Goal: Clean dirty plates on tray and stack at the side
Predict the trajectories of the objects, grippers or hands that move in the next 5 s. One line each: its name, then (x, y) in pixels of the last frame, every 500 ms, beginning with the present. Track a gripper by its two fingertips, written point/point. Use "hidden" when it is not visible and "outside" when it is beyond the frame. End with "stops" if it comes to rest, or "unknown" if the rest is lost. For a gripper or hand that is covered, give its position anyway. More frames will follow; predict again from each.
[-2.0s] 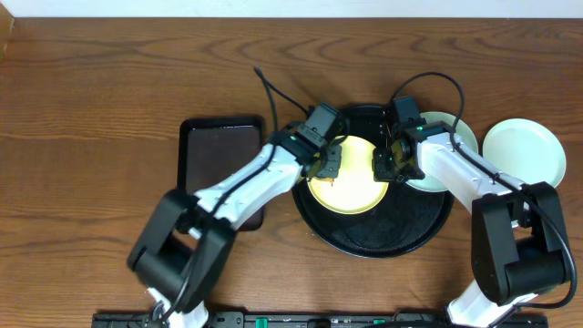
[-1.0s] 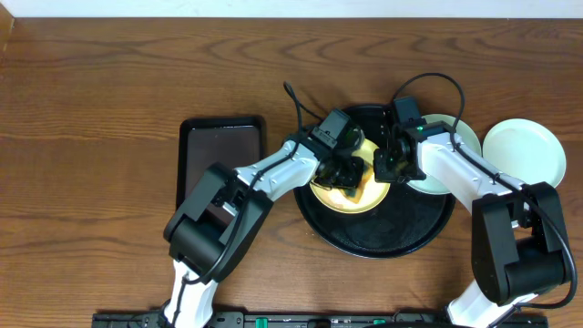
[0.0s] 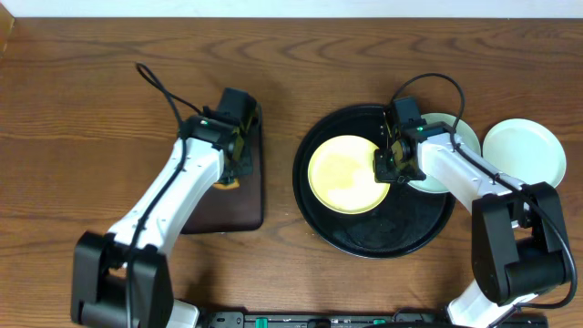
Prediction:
yellow plate: (349, 174) (366, 143) (381, 116) (366, 128) (371, 136) (417, 148) (541, 132) (532, 151) (527, 157) stops
green and orange sponge: (229, 172) (218, 169) (208, 167) (208, 167) (208, 167) (209, 167) (209, 167) (209, 166) (213, 164) (222, 164) (230, 165)
robot's left gripper: (227, 164)/(229, 164) (206, 163)/(208, 163) (203, 160)/(205, 160) (203, 160)/(205, 160) (203, 160)/(205, 160) (205, 161)/(207, 160) (206, 160)/(208, 160) (206, 159)/(208, 159) (210, 159)/(212, 158) (236, 155)/(238, 155) (237, 157)/(239, 157)
robot's right gripper: (387, 174)/(387, 174) (418, 128)/(418, 128) (415, 119)/(415, 119) (376, 126)/(376, 126) (385, 122)/(385, 122) (425, 125)/(425, 125) outside (581, 164)/outside (514, 131)/(531, 140) (472, 148)/(491, 152) (472, 157)/(485, 159)

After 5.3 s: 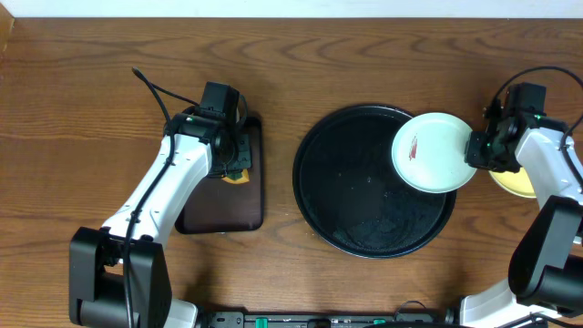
pale green plate: (435, 152) (416, 155) (393, 158) (393, 159) (394, 162) (386, 164) stops
green and orange sponge: (236, 165) (242, 156) (268, 139) (334, 144) (356, 144) (364, 147) (368, 158) (368, 162) (371, 158) (378, 162) (386, 165)
robot's left gripper: (237, 158)/(239, 158) (238, 153)/(240, 153) (269, 135)/(271, 135) (336, 140)/(337, 141) (354, 143)/(356, 144) (364, 145)/(366, 146) (364, 159)/(365, 160) (363, 162)/(365, 163) (370, 161)/(372, 161) (380, 167)/(382, 168) (384, 167)/(386, 168)
robot's right gripper: (473, 158)/(481, 160) (452, 160)/(452, 160) (434, 160)/(434, 160) (435, 160)/(435, 160) (433, 165)/(433, 165) (426, 165)/(426, 165) stops

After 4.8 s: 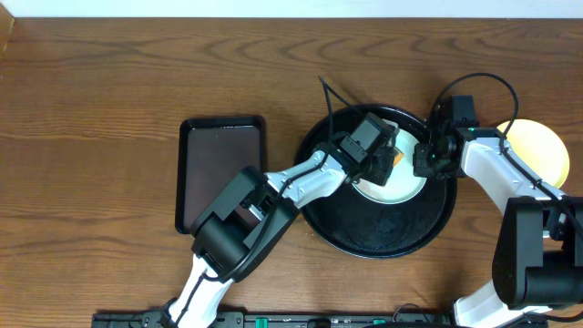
green and orange sponge: (386, 164) (386, 167) (378, 164) (370, 155) (374, 148) (383, 146) (319, 149) (249, 159) (230, 164) (245, 166) (251, 167)
robot's left gripper: (385, 166)/(387, 167) (381, 167)/(383, 168) (371, 161)/(373, 162) (362, 148)/(363, 149) (370, 139)/(371, 140) (383, 139)/(385, 140) (311, 143)/(313, 144) (212, 145)/(214, 145) (227, 160)/(229, 160) (251, 162)/(253, 162) (253, 165)/(256, 165)

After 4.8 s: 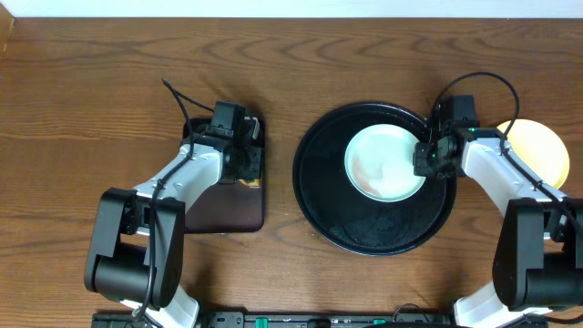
pale green plate: (385, 162) (392, 160) (399, 158) (426, 154) (433, 153) (432, 153) (431, 153) (410, 150) (378, 147) (367, 134) (366, 132)
robot's left gripper: (254, 164)/(255, 164) (248, 161)/(261, 163) (239, 160)/(267, 164) (238, 159)/(268, 163) (236, 154)/(267, 160) (228, 154)/(260, 158) (228, 154)/(260, 158) (227, 148)/(259, 152) (216, 130)/(252, 134) stops
robot's right gripper: (426, 165)/(426, 165) (425, 165)/(427, 165) (440, 151)/(440, 151) (426, 127)/(426, 127) (396, 144)/(423, 136) (470, 142)/(499, 147) (467, 153)/(479, 155) (451, 144)/(451, 144) (410, 130)/(410, 130) (390, 132)/(390, 132) (384, 132)/(384, 132)

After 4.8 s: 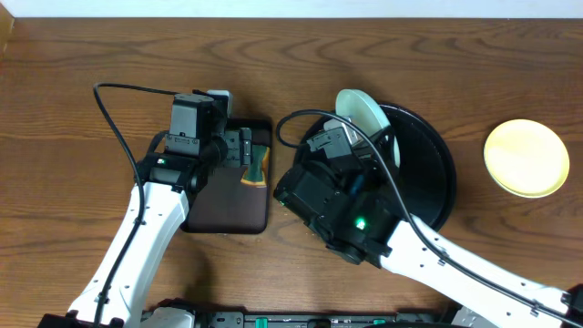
pale green plate: (368, 131) (362, 134) (396, 123) (488, 108) (521, 137) (528, 159) stops
robot's right gripper: (388, 131)/(388, 131) (385, 132)/(385, 132) (405, 132)/(405, 132) (544, 121)/(544, 121) (575, 164)/(575, 164) (550, 153)/(562, 166) (453, 149)/(473, 154) (440, 164)/(460, 166) (439, 170)/(445, 170) (431, 175)/(447, 176) (369, 151)/(385, 148)

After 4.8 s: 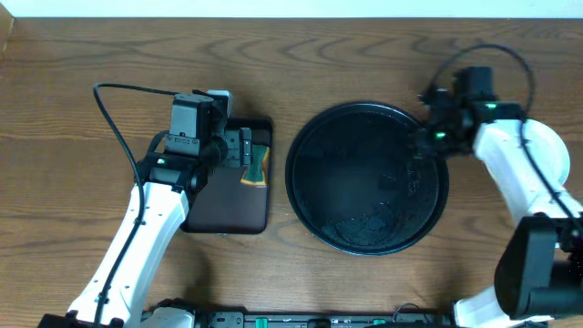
green and orange sponge: (255, 166) (255, 166) (255, 166) (255, 166) (255, 166) (256, 165) (259, 159) (261, 157) stops
rectangular black tray: (228, 175) (228, 175) (228, 175) (228, 175) (228, 175) (228, 174) (231, 167) (235, 164) stops
robot's left gripper: (216, 130)/(252, 134) (217, 129)/(250, 133) (247, 158)/(250, 158) (266, 161)/(272, 162) (270, 162)/(277, 163) (273, 164)/(275, 165) (275, 159)/(277, 159) (277, 153)/(279, 153) (279, 148)/(280, 148) (264, 146)/(265, 145) (237, 194)/(238, 194)
robot's right gripper: (407, 145)/(424, 144) (351, 162)/(367, 158) (388, 159)/(407, 157) (437, 158)/(459, 162) stops

